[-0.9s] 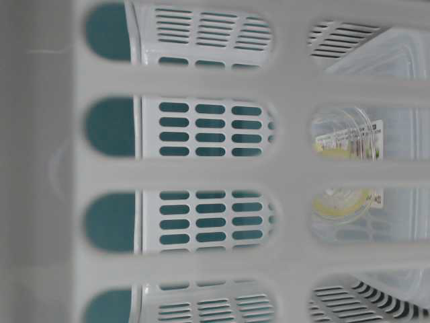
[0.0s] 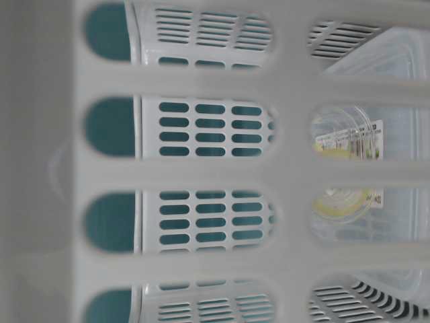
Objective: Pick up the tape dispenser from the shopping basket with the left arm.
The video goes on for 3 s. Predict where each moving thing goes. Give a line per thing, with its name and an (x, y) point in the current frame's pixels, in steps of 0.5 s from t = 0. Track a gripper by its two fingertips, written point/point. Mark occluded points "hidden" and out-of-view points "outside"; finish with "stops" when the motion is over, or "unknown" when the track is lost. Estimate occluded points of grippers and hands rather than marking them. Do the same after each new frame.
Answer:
clear tape dispenser with yellow tape: (342, 166) (342, 166) (341, 166) (177, 160) hidden hidden hidden
black and white robot gripper: outside (218, 186)/(209, 175) (371, 188)/(362, 174) (188, 172)/(181, 157) outside outside outside

